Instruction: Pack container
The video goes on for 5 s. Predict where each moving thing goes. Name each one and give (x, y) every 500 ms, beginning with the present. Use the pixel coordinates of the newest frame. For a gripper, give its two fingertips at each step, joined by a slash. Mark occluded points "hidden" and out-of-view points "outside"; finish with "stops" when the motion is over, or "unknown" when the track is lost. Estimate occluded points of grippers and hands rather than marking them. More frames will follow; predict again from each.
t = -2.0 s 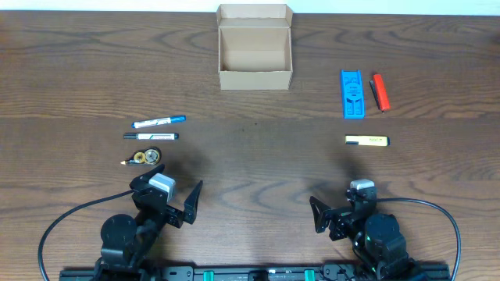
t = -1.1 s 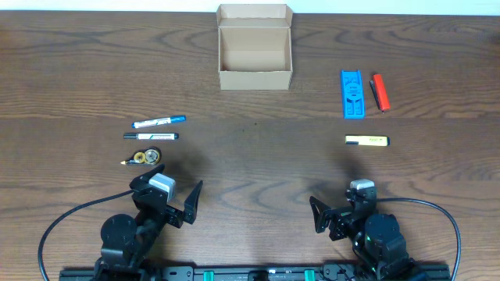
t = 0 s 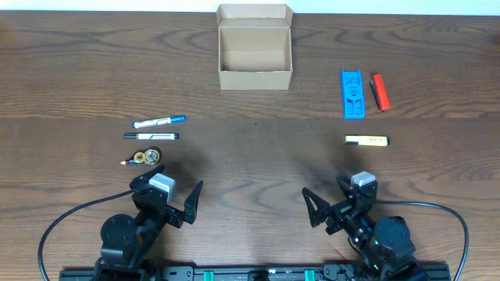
open cardboard box: (255, 48) (255, 48) (255, 48) (255, 48) (256, 53) (255, 71) (252, 97) (252, 103) (252, 109) (252, 113) (250, 117)
robot's right gripper: (305, 191)/(336, 179) (290, 158)/(324, 148) (264, 81)/(302, 67) (271, 44)/(306, 38) (276, 57)/(299, 55) (299, 77)/(299, 77) (286, 109)/(286, 109) (288, 121)/(288, 121) (292, 124)/(292, 124) (291, 125)/(291, 125) (274, 141)/(310, 138)

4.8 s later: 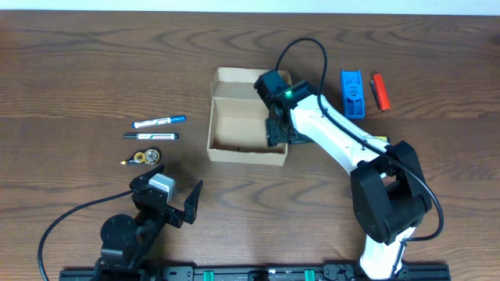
robot's right gripper: (279, 139)/(306, 136) (283, 123)/(325, 120) (276, 150)/(309, 149) (284, 151)/(311, 152) (286, 151)/(319, 153) (308, 117)/(351, 114) (334, 105)/(374, 108) (334, 94)/(370, 100) (342, 94)/(375, 100) (341, 99)/(364, 102) (345, 102)/(361, 104)

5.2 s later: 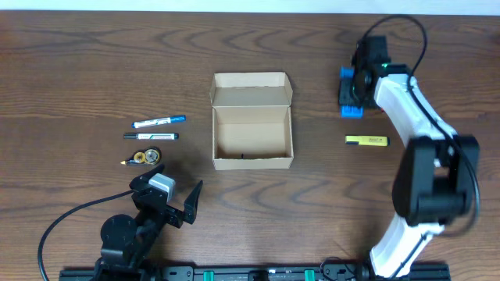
blue whiteboard eraser: (351, 92) (296, 116) (242, 140) (246, 144) (247, 144) (252, 149) stops
red stapler: hidden hidden (380, 92) (380, 92) (380, 92) (380, 92) hidden (380, 92) (380, 92) (380, 94) (360, 84)
robot's right gripper: (343, 97)/(360, 99) (270, 108)/(284, 95) (247, 149)/(253, 132) (254, 152)/(257, 135) (254, 155)/(256, 134) (250, 150)/(255, 128) (334, 77)/(366, 63) (380, 90)/(408, 93) (372, 94)/(395, 96) (373, 101)/(386, 102) (363, 107)/(369, 107)

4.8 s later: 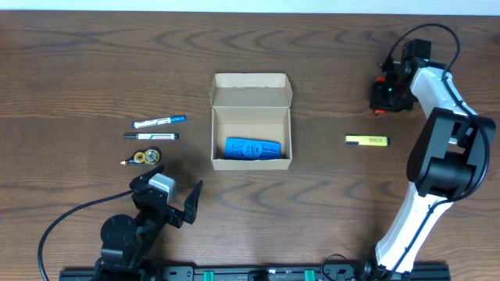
red stapler: (380, 96) (330, 65) (281, 98) (243, 122) (250, 127) (255, 129) stops
robot's right gripper: (375, 105)/(380, 106) (326, 77)/(332, 75) (253, 120)/(255, 114) (249, 127)/(249, 121) (245, 129)/(246, 113) (246, 119)/(251, 102) (318, 103)/(338, 87) (356, 106)/(380, 101) (368, 127)/(387, 146) (364, 136)/(375, 156) (364, 134)/(372, 152)

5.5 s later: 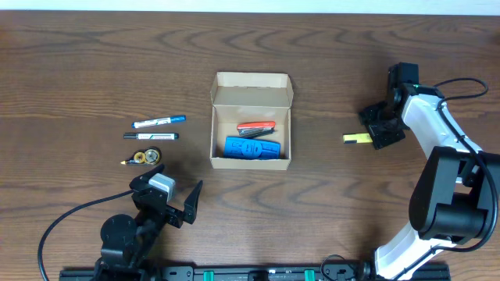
yellow highlighter: (365, 138) (364, 138) (364, 138) (358, 133) (332, 104) (302, 108) (276, 135) (280, 139) stops
robot's right gripper: (365, 124)/(374, 142) (364, 124)/(373, 143) (363, 128)/(372, 146) (366, 134)/(369, 140) (356, 102)/(360, 107) (282, 101)/(289, 103) (274, 127)/(281, 127) (273, 128)/(287, 128) (288, 127)/(306, 127) (316, 170)/(336, 167) (315, 193)/(360, 186)

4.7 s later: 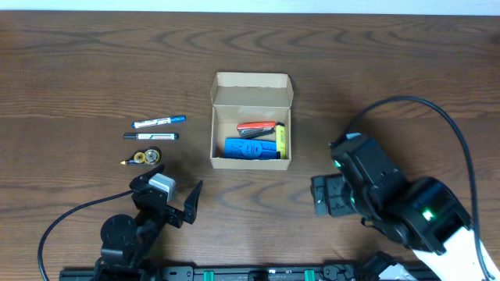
robot's left gripper: (164, 166)/(200, 182) (164, 166)/(200, 182) (163, 172)/(198, 183) (133, 149)/(176, 149) (148, 147)/(184, 134) (138, 160)/(162, 132) (138, 175)/(156, 143) (145, 178)/(160, 148) (143, 172)/(151, 155) (144, 175)/(152, 161) (186, 132)/(201, 125)

